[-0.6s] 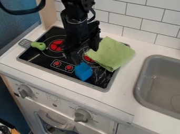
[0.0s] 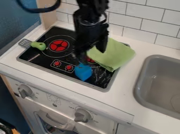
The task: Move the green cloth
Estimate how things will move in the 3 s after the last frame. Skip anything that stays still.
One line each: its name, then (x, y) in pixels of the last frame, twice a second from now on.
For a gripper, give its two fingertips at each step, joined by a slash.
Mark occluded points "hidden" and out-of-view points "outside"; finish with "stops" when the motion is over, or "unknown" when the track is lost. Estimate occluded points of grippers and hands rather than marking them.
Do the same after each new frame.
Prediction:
green cloth: (111, 53) (111, 53) (111, 53) (96, 49) (81, 44) (68, 38) (57, 35)
robot gripper: (84, 64)/(103, 52) (97, 61)/(112, 51) (109, 59)/(121, 50) (94, 54)/(104, 44) (79, 48)/(87, 39) (68, 42)/(74, 33) (57, 38)/(62, 30)

